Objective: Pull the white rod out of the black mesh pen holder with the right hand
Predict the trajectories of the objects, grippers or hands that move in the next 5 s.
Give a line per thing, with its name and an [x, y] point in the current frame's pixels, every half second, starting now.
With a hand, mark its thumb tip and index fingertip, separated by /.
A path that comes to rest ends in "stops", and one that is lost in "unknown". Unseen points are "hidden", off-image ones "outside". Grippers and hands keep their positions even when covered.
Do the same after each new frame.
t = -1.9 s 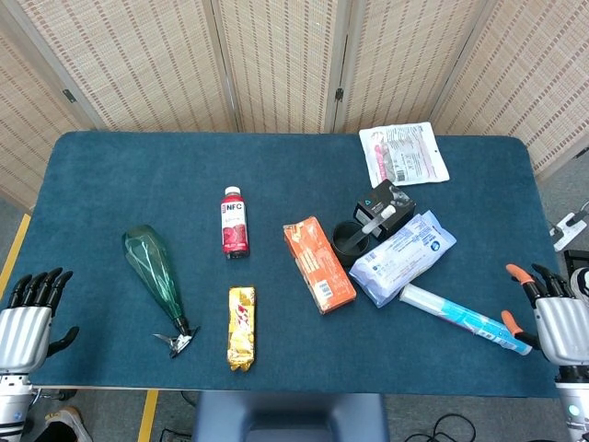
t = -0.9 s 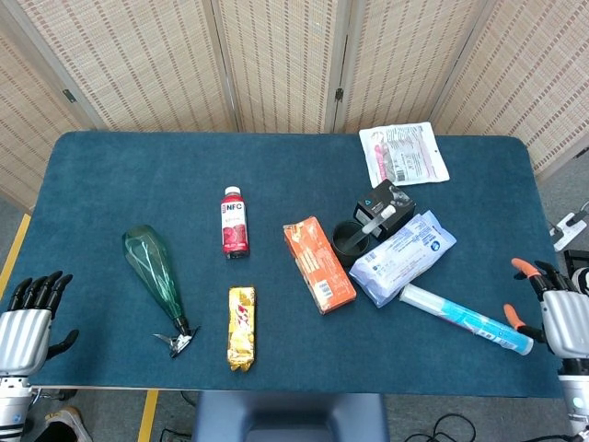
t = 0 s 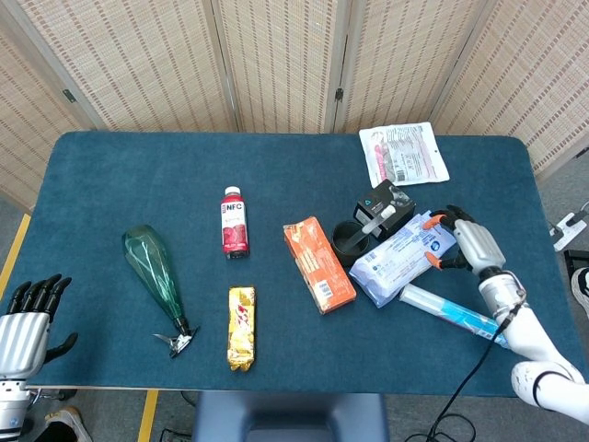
white translucent rod: [369, 228] [369, 228] [365, 228] [352, 230] [345, 250] stops
right robot hand: [427, 254]/[425, 227] [396, 249]/[394, 211] [371, 242]/[373, 197] [346, 244]/[347, 194] [327, 274]/[313, 219] [343, 275]/[326, 229] [353, 270]/[339, 238] [345, 268]/[335, 246] [342, 265]/[334, 248] [344, 263]/[336, 250] [349, 262]/[339, 247]

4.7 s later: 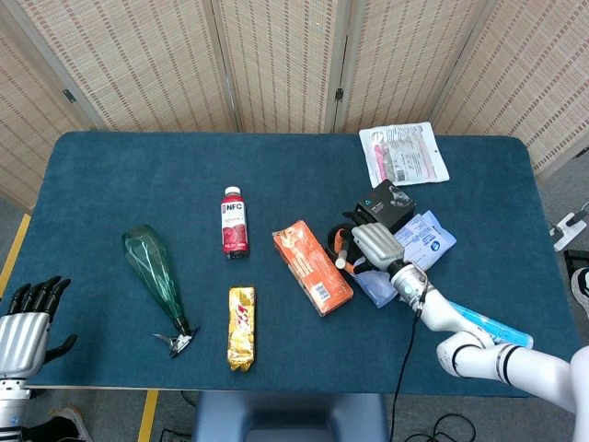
white translucent rod: [343, 254] [347, 253] [343, 254] [344, 253] [352, 239] [382, 220] [410, 214] [399, 227] [413, 224] [396, 230] [409, 220]
left robot hand: [75, 336]/[70, 280] [77, 335]/[71, 279] [77, 335]/[72, 279] [76, 336]/[71, 280] [79, 335]/[74, 279] [84, 335]/[80, 280] [87, 335]/[83, 280] stops
right robot hand: [345, 263]/[337, 250] [351, 262]/[341, 244] [348, 260]/[341, 245] [348, 259]/[341, 245] [353, 245]/[349, 232] [385, 225]/[383, 212] [410, 222]/[410, 206] [403, 232]/[401, 220] [412, 231]/[412, 216] [398, 235]/[397, 222] [407, 228]/[407, 213]

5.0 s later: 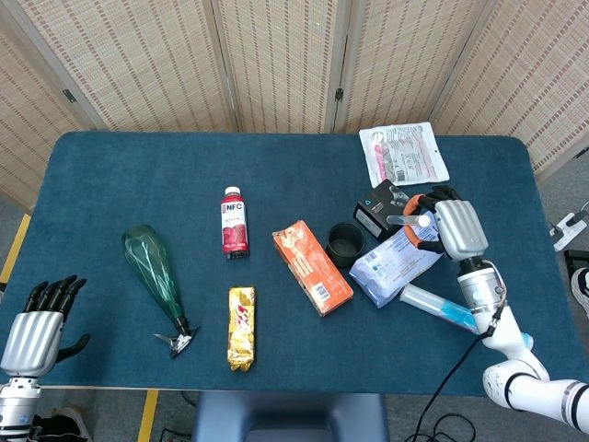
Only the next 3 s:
white translucent rod: [409, 220] [387, 224] [364, 225] [361, 236] [363, 243] stops
right robot hand: [407, 228]/[407, 213] [386, 230]/[385, 216] [363, 230]/[363, 218] [361, 240]/[361, 220] [383, 247]/[384, 197] [446, 266]/[451, 210] [480, 308]/[483, 256]

